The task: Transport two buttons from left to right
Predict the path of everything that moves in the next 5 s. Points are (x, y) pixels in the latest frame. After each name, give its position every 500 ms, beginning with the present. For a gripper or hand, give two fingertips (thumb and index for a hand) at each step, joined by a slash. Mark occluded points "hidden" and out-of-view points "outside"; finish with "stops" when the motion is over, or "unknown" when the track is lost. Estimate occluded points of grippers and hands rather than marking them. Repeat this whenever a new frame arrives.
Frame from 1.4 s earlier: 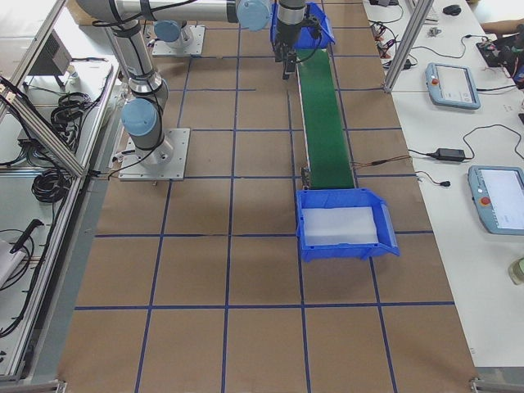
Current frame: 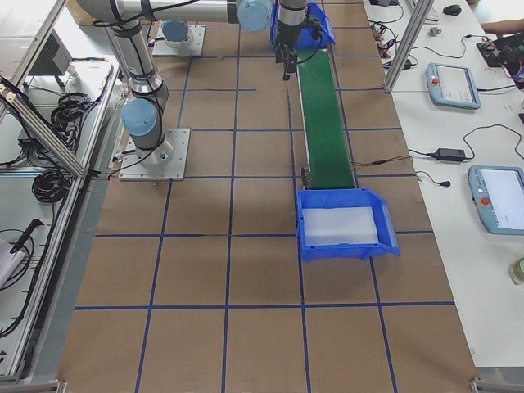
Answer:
right gripper: outside outside outside outside outside (304, 29)/(303, 23) (301, 30)/(300, 24) (300, 32)/(299, 26) (305, 36)/(304, 31) (311, 41)/(310, 35) (315, 46)/(314, 40)

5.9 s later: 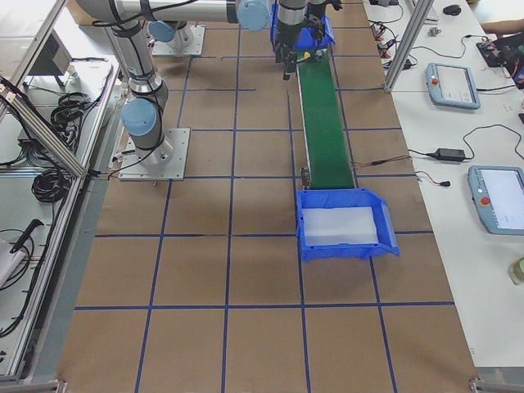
yellow-capped push button: (314, 56) (314, 58) (314, 60) (314, 62) (314, 64) (315, 66) (315, 68) (315, 70) (316, 72) stops
left gripper: (287, 79)/(286, 71) (287, 79)/(286, 71) (287, 79)/(286, 71) (287, 79)/(286, 71) (287, 79)/(286, 71) (288, 78)/(287, 70) (290, 77)/(289, 69) (295, 76)/(293, 68) (309, 78)/(305, 70) (320, 80)/(316, 71) (324, 81)/(320, 73)

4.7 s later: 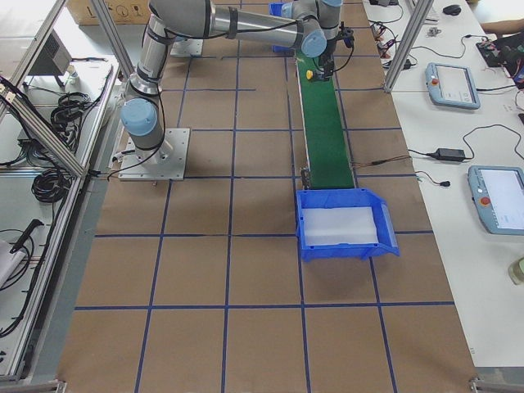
yellow-capped push button: (316, 75) (317, 77) (317, 79) (317, 81) (319, 84) (326, 90) (332, 95) (330, 118) (327, 142) (320, 168) (318, 189)
left gripper: (324, 80)/(321, 72) (323, 81)/(320, 73) (323, 83)/(320, 76) (322, 85)/(320, 78) (324, 88)/(322, 82) (331, 93)/(328, 87) (337, 98)/(335, 92) (334, 122)/(332, 115) (332, 146)/(329, 138) (324, 172)/(322, 164) (322, 193)/(320, 185)

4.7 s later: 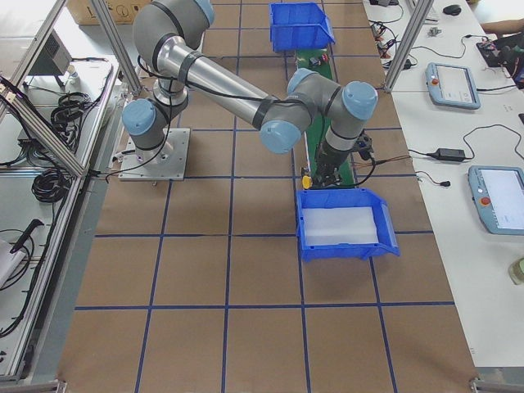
yellow-capped push button: (316, 180) (319, 195) (323, 210) (326, 223) (324, 227) stops
red-capped push button: (318, 61) (319, 63) (319, 65) (319, 67) (320, 69) (320, 70) hidden hidden hidden (322, 79) (322, 81)
left gripper: (320, 184)/(318, 176) (324, 199)/(322, 191) (328, 214)/(325, 206) (331, 227)/(328, 219) (330, 232)/(327, 222) (334, 223)/(332, 213) (346, 196)/(343, 185) (355, 166)/(352, 155) (349, 119)/(346, 109) (333, 99)/(330, 90) (326, 90)/(323, 82)

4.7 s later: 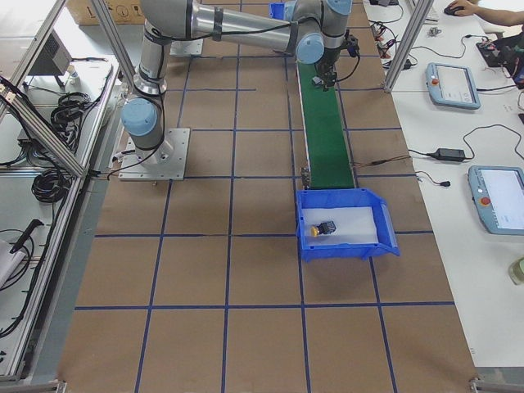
red-capped push button: (322, 79) (322, 82) (322, 84) (323, 87) (323, 89) (327, 94) (336, 104) (340, 132) (342, 166) (345, 192) (351, 208)
left gripper: (326, 90)/(323, 82) (326, 90)/(323, 82) (325, 90)/(323, 82) (325, 91)/(323, 84) (326, 93)/(324, 86) (330, 98)/(328, 92) (339, 108)/(337, 101) (343, 135)/(341, 128) (345, 170)/(343, 162) (349, 196)/(346, 189) (355, 212)/(352, 204)

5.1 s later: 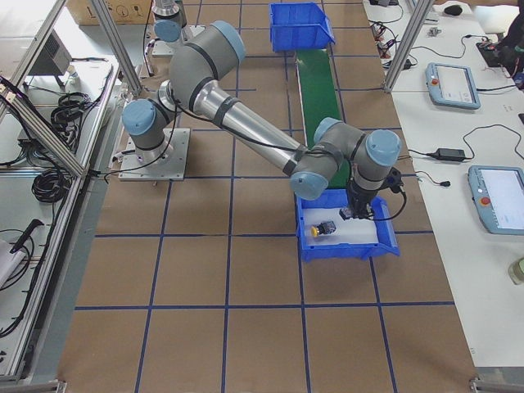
red-capped push button: (352, 212) (352, 220) (352, 225) stops
left gripper: (356, 216)/(354, 209) (356, 224)/(353, 216) (356, 230)/(353, 221) (357, 231)/(353, 220) (359, 228)/(356, 216) (365, 188)/(361, 177) (363, 141)/(359, 130) (352, 99)/(348, 90) (326, 90)/(324, 81) (301, 84)/(300, 75) (289, 78)/(289, 70)
human hand: outside outside (460, 5)/(453, 1) (457, 9)/(447, 4) (456, 10)/(446, 6) (465, 11)/(459, 5) (486, 21)/(482, 15) (511, 37)/(510, 38) (511, 40)/(510, 46) (510, 41)/(505, 46) (509, 42)/(503, 47)

